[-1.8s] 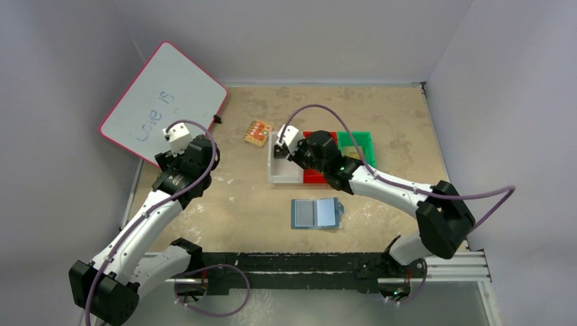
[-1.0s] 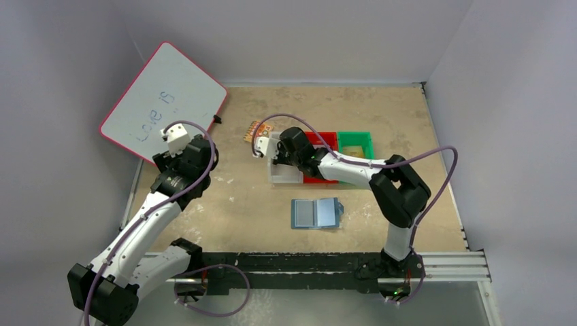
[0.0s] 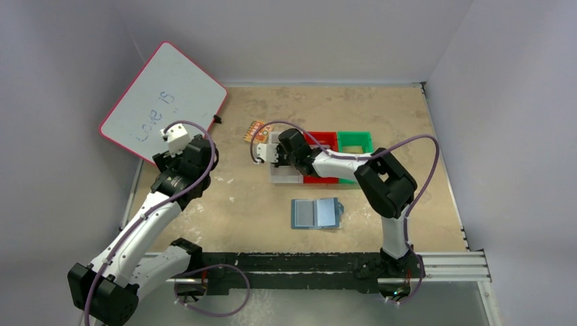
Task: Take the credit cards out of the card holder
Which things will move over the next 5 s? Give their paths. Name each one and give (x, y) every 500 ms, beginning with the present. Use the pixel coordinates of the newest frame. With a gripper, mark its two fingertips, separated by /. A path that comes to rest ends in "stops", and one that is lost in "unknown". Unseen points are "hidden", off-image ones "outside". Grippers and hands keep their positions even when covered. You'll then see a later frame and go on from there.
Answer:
robot's left gripper: (171, 167)/(197, 155) (172, 168)/(198, 155) (173, 168)/(199, 156) (173, 168)/(199, 157) (175, 168)/(201, 157) (177, 169)/(202, 158) (178, 169)/(203, 159) (182, 169)/(208, 160) stops
robot's right gripper: (287, 152)/(287, 148) (286, 149)/(286, 141) (284, 152)/(285, 141) (284, 135)/(303, 123) (291, 206)/(310, 204) (298, 216)/(313, 216) (299, 215)/(310, 216) (299, 213)/(308, 214) (297, 209)/(308, 210) (305, 209)/(312, 210) (300, 210)/(314, 212)

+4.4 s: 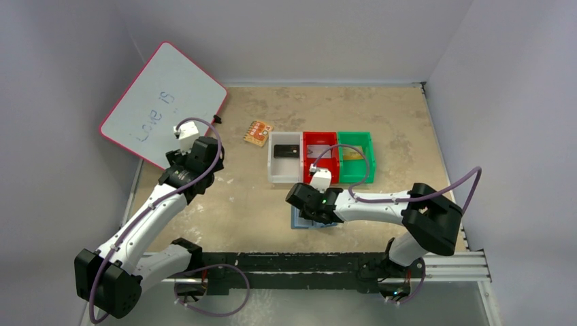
robot's left gripper: (185, 169)/(210, 160) (185, 169)/(210, 159) (185, 169)/(210, 160) (214, 169)/(236, 163) (260, 192)/(280, 192) (256, 190)/(276, 188) (248, 190)/(268, 186) (247, 190)/(267, 186) (247, 190)/(267, 186) (250, 192)/(270, 189) (281, 196)/(299, 195)
robot's right gripper: (305, 209)/(312, 210) (301, 210)/(314, 212) (300, 209)/(308, 210) (302, 210)/(303, 210) (303, 210)/(303, 210) (299, 207)/(310, 208) (290, 218)/(307, 217) (295, 219)/(312, 219) (298, 220)/(309, 220) (304, 215)/(312, 216) (308, 213)/(314, 215)

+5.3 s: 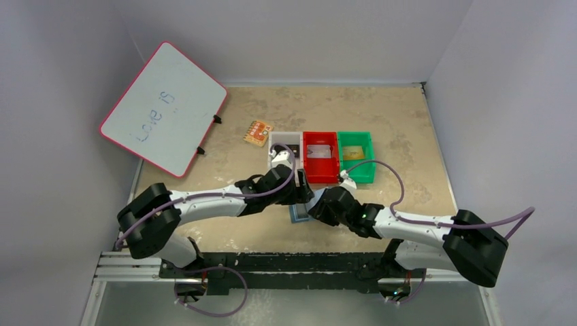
robot's left gripper: (295, 196)/(313, 194) (304, 195)/(321, 191) (303, 200)/(319, 195) (299, 199)/(316, 194) (301, 202)/(318, 197) (304, 204)/(321, 199) (316, 197)/(333, 193) (326, 198)/(343, 194) (319, 197)/(337, 195) (295, 189)/(314, 186) (275, 196)/(294, 192)
robot's right gripper: (309, 212)/(315, 214) (309, 211)/(315, 214) (310, 211)/(316, 214) (312, 211)/(317, 214) (314, 212)/(319, 215) (315, 211)/(320, 215) (318, 208)/(324, 213) (330, 210)/(333, 213) (332, 209)/(335, 211) (322, 199)/(327, 201) (324, 184)/(331, 186)

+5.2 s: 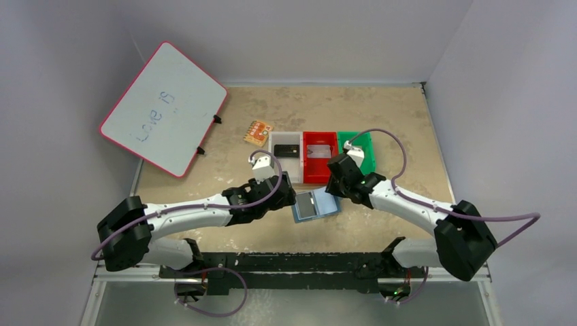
robot's left gripper: (275, 196)/(294, 193) (276, 199)/(295, 196) (276, 201)/(296, 198) (278, 201)/(297, 198) (279, 199)/(297, 197) (282, 198)/(296, 195) (288, 202)/(299, 200) (289, 206)/(296, 205) (290, 206)/(292, 206) (290, 205)/(291, 205) (284, 209)/(286, 209)
robot's right gripper: (328, 186)/(335, 188) (328, 191)/(337, 193) (328, 200)/(333, 201) (325, 197)/(332, 199) (311, 192)/(317, 193) (306, 202)/(311, 203) (305, 204)/(309, 206) (304, 205)/(307, 206) (307, 206)/(307, 206) (309, 209)/(309, 209) (311, 211)/(311, 211)

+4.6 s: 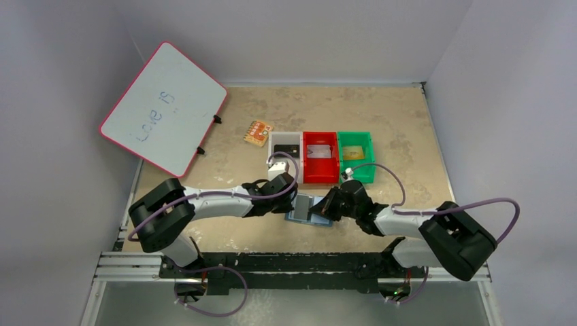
robot's left gripper: (290, 205)/(291, 205) (284, 208)/(288, 207) (299, 201)/(303, 201) (296, 206)/(299, 206) stops

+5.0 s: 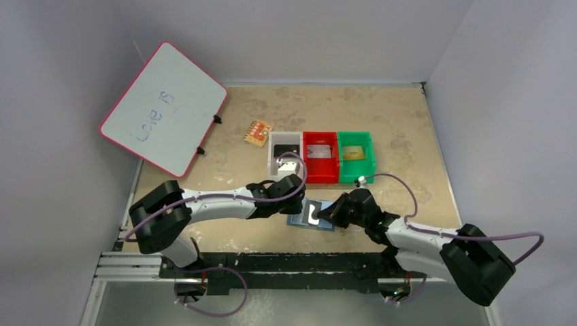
second black card: (312, 213) (312, 213) (313, 213) (312, 213) (311, 213) (313, 212) (315, 211) (318, 209) (313, 206) (302, 204) (290, 204)
robot's left gripper: (296, 206)/(302, 206) (302, 212)/(306, 213) (302, 212)/(305, 213) (302, 212)/(305, 213) (302, 212)/(305, 213) (302, 212)/(304, 212) (302, 212)/(304, 212) (296, 208)/(302, 209) (283, 195)/(299, 194) (260, 181)/(275, 179) (276, 186)/(285, 194)
robot's right gripper: (319, 214)/(319, 214) (318, 213)/(319, 214) (316, 210)/(319, 212) (315, 212)/(316, 213) (316, 211)/(316, 211) (315, 211)/(315, 211) (320, 210)/(320, 210) (324, 207)/(324, 207) (323, 202)/(323, 202) (304, 200)/(304, 200) (293, 202)/(293, 202)

